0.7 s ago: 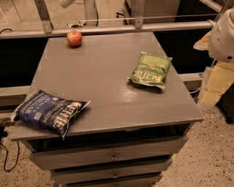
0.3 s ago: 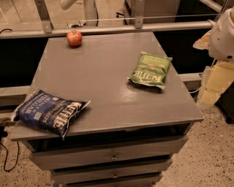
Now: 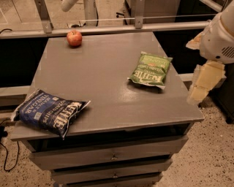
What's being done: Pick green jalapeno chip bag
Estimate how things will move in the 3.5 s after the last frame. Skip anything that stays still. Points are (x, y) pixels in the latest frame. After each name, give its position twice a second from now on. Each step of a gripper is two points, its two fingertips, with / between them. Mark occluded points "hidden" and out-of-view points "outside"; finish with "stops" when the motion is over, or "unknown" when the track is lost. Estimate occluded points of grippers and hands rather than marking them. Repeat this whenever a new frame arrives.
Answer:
green jalapeno chip bag: (151, 70) (151, 70) (150, 70) (148, 69) (147, 68) (142, 64) (137, 51) (135, 40)
robot gripper: (192, 103)/(186, 46) (171, 94)/(173, 46) (159, 88)/(165, 50) (152, 84)/(160, 55) (145, 80)/(154, 60) (144, 68)/(147, 60) (141, 50)/(143, 46) (140, 38)/(141, 33)

